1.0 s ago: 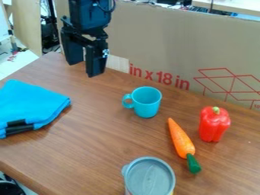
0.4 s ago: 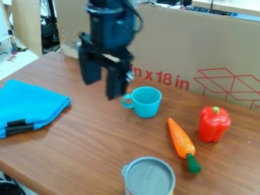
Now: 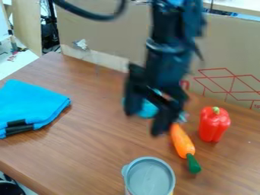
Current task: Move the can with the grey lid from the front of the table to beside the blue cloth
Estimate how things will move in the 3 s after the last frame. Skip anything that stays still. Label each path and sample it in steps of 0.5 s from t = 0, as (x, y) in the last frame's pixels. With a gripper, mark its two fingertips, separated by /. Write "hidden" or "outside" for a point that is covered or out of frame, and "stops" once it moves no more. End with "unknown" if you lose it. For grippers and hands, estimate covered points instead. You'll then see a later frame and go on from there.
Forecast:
peach can with grey lid: (149, 188) (149, 188) (147, 186) (121, 165) (73, 134) (62, 131) (55, 129)
black robot gripper: (132, 114)/(160, 134) (168, 168)/(209, 185) (166, 193)/(205, 193) (140, 178)/(173, 193) (90, 145)/(115, 162) (76, 124)/(101, 140) (68, 112)/(93, 127)

